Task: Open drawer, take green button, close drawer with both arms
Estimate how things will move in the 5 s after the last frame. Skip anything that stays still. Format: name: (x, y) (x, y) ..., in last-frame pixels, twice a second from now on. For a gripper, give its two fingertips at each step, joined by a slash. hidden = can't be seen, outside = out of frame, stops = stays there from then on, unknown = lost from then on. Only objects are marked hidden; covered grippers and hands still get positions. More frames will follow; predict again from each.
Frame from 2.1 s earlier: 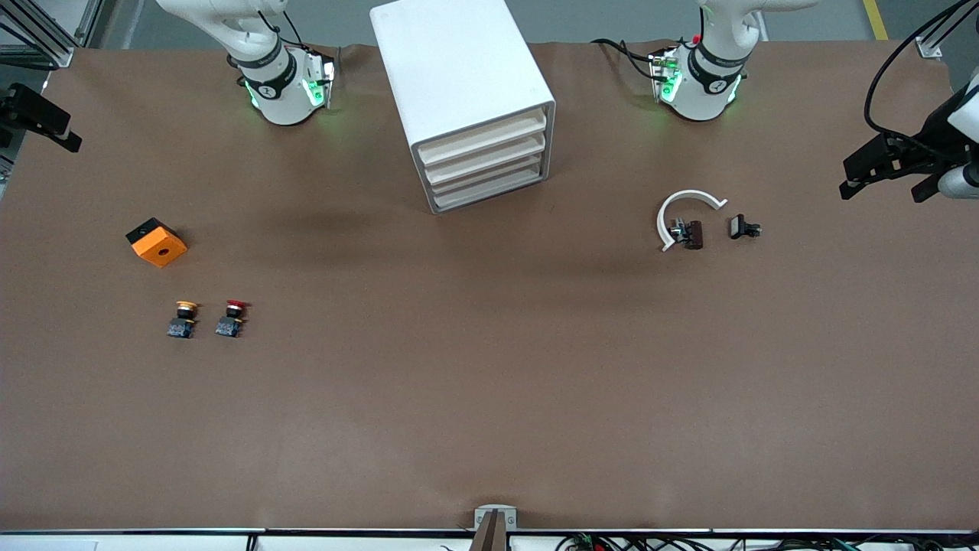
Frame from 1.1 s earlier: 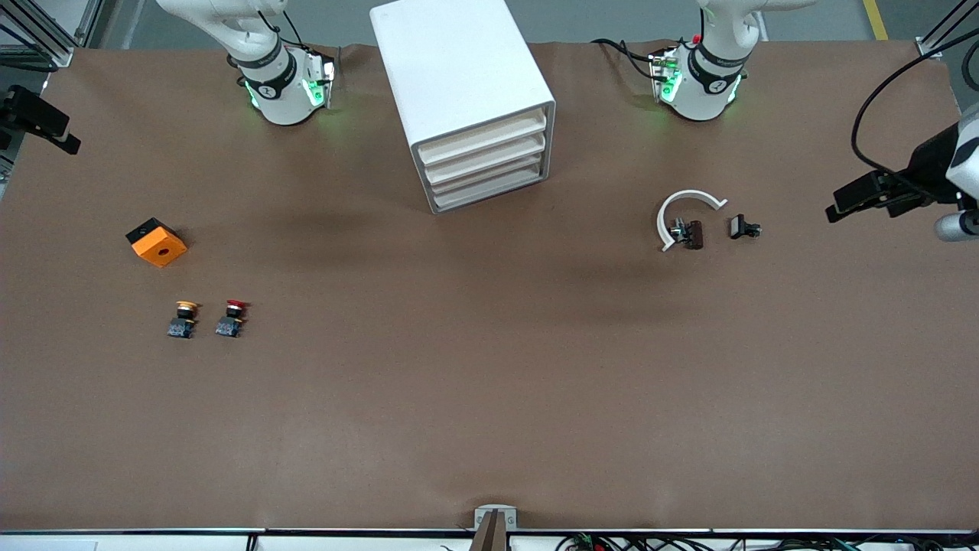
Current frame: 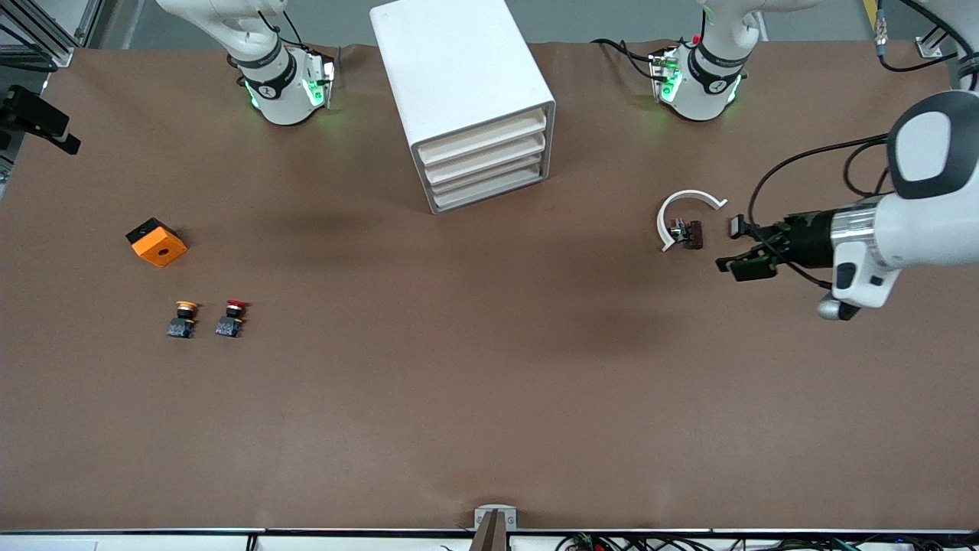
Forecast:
robot's left gripper: (717, 265)/(749, 237) (670, 265)/(702, 232) (621, 260)/(651, 224) (611, 261)/(631, 221) (616, 260)/(627, 218) (608, 253)/(645, 227) (599, 232)/(641, 236) (613, 223)/(642, 249) (602, 200)/(614, 235) (582, 178)/(586, 211) (538, 175)/(543, 205)

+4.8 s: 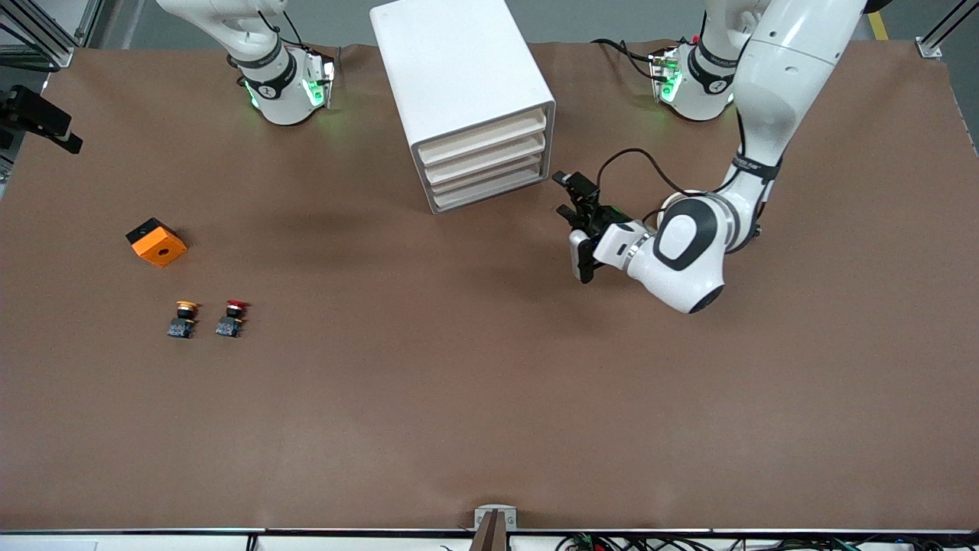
white drawer: (473, 142) (473, 142) (473, 142) (473, 142) (473, 142) (473, 142) (473, 142) (473, 142) (473, 143) (477, 157) (488, 184)
green button: hidden hidden hidden hidden hidden hidden hidden hidden hidden (508, 161) (519, 186)
robot's left gripper: (554, 176)/(558, 206) (525, 166)/(529, 195) (534, 175)/(539, 202) (531, 180)/(534, 198) (524, 169)/(527, 184) (520, 156)/(523, 170) (516, 153)/(519, 166) (515, 154)/(516, 161) (514, 162)/(516, 166) (520, 180)/(521, 184) (532, 212)/(533, 216)
robot's right gripper: (12, 143)/(77, 148) (12, 143)/(78, 148) (38, 169)/(100, 173) (48, 183)/(109, 187) (46, 191)/(107, 197) (47, 204)/(104, 212) (75, 200)/(128, 220) (119, 196)/(168, 224) (200, 187)/(240, 224) (269, 184)/(303, 225) (342, 197)/(369, 240)

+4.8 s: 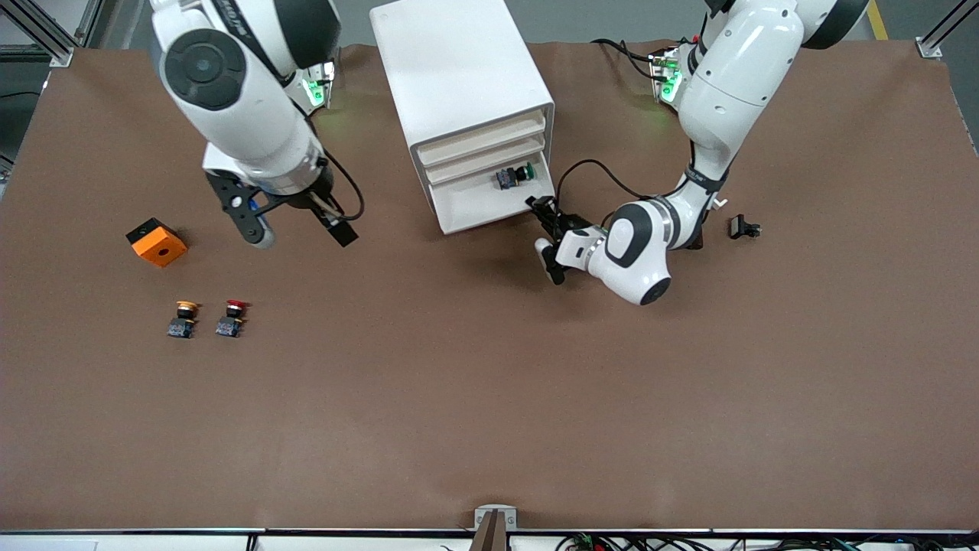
white drawer: (483, 175) (496, 204) stops
green button: (514, 176) (530, 206) (531, 209) (532, 210) (532, 211) (532, 211) (532, 211) (532, 211) (532, 211) (531, 218) (530, 228)
robot's left gripper: (526, 200)/(528, 204) (543, 233)/(545, 237) (543, 238)/(550, 249) (552, 243)/(568, 264) (610, 252)/(635, 272) (725, 258)/(765, 276) (794, 272)/(842, 278) (803, 270)/(853, 260) (800, 281)/(842, 254) (772, 291)/(802, 252) (724, 295)/(734, 247)
robot's right gripper: (318, 193)/(347, 236) (379, 199)/(402, 242) (431, 198)/(453, 239) (468, 201)/(489, 241) (496, 194)/(519, 230) (506, 191)/(529, 225) (511, 191)/(536, 224) (510, 196)/(535, 227) (514, 205)/(534, 231) (520, 213)/(531, 227) (523, 221)/(534, 234)

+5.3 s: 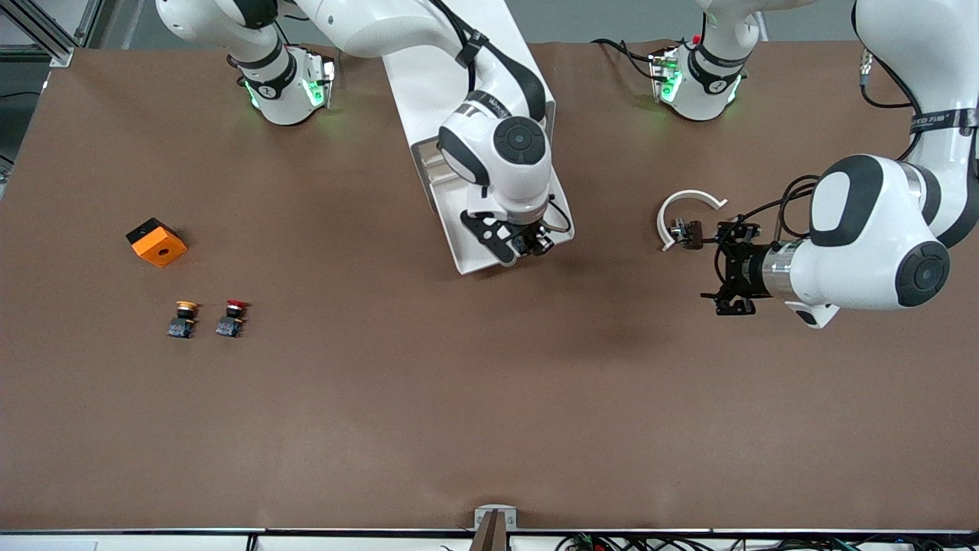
white drawer: (499, 210) (499, 210) (499, 210) (499, 210) (499, 210) (499, 210) (498, 209) (495, 203) (493, 196) (488, 183) (479, 160)
green button: (529, 234) (464, 262) (356, 286) (291, 305) (272, 314) (275, 317) stops
robot's left gripper: (703, 293)/(702, 243) (658, 287)/(653, 239) (662, 304)/(661, 257) (638, 310)/(662, 274) (601, 310)/(635, 287) (546, 299)/(585, 285) (515, 279)/(553, 266) (500, 266)/(538, 254) (497, 263)/(536, 252) (481, 243)/(519, 233) (471, 224)/(508, 214)
robot's right gripper: (515, 239)/(528, 251) (445, 264)/(464, 272) (340, 297)/(361, 302) (267, 322)/(287, 325) (260, 324)/(278, 326) (262, 326)/(280, 328) (258, 330)/(276, 332) (258, 329)/(276, 331) (264, 328)/(282, 329) (266, 327)/(285, 328) (242, 320)/(283, 324)

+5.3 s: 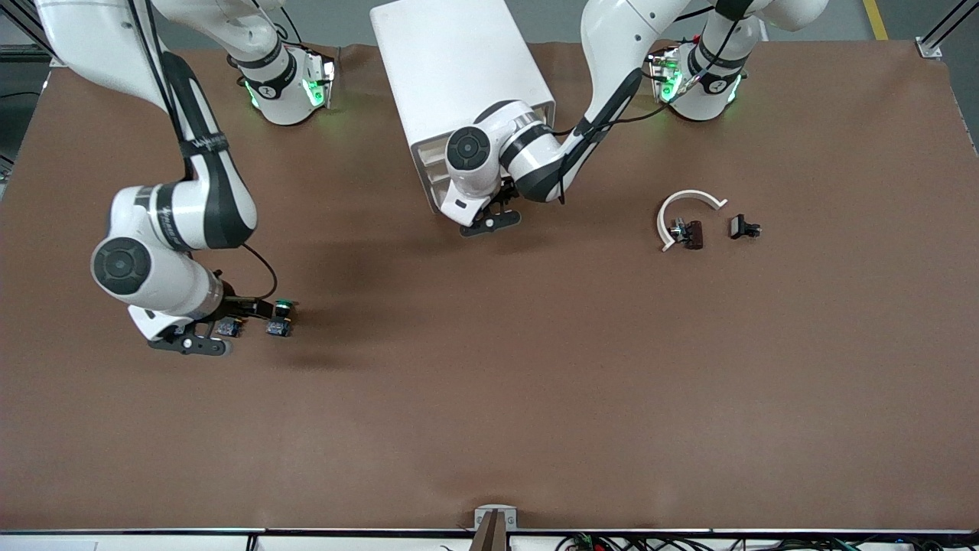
robot's left gripper: (465, 210)/(502, 200) (462, 203)/(498, 192) (462, 195)/(498, 185) (464, 196)/(499, 185) (511, 269)/(551, 259) (655, 309)/(701, 308) (791, 303)/(847, 310) (871, 277)/(939, 282) (890, 242)/(965, 247) (875, 245)/(948, 251) (869, 246)/(941, 252)
robot's right gripper: (217, 309)/(261, 314) (161, 265)/(211, 274) (87, 238)/(143, 241) (51, 220)/(113, 222) (65, 221)/(125, 223) (26, 186)/(91, 189) outside/(62, 168) (3, 163)/(69, 165) (5, 155)/(69, 158) stops

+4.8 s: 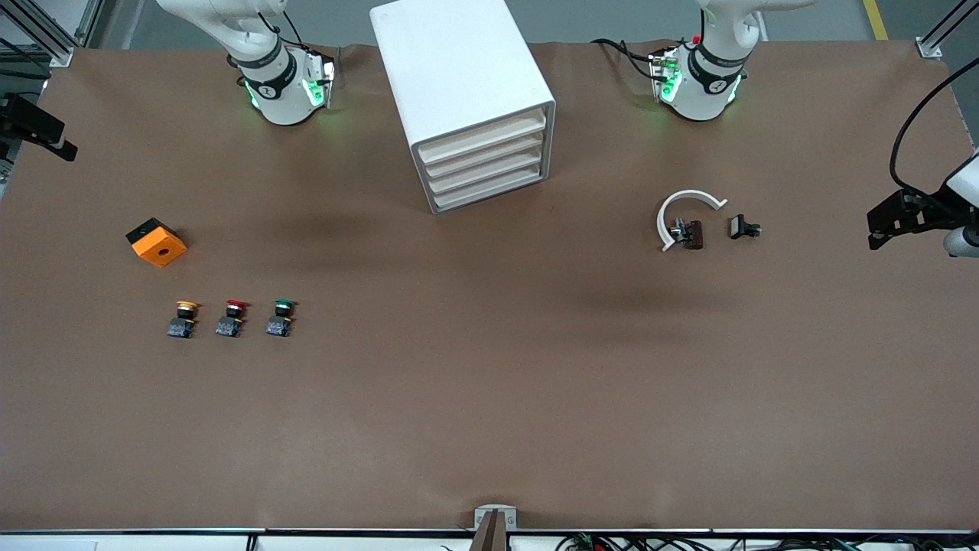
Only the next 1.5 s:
robot's left gripper: (873, 246)/(946, 252) (866, 246)/(938, 252) (867, 242)/(941, 249) (858, 224)/(931, 231)

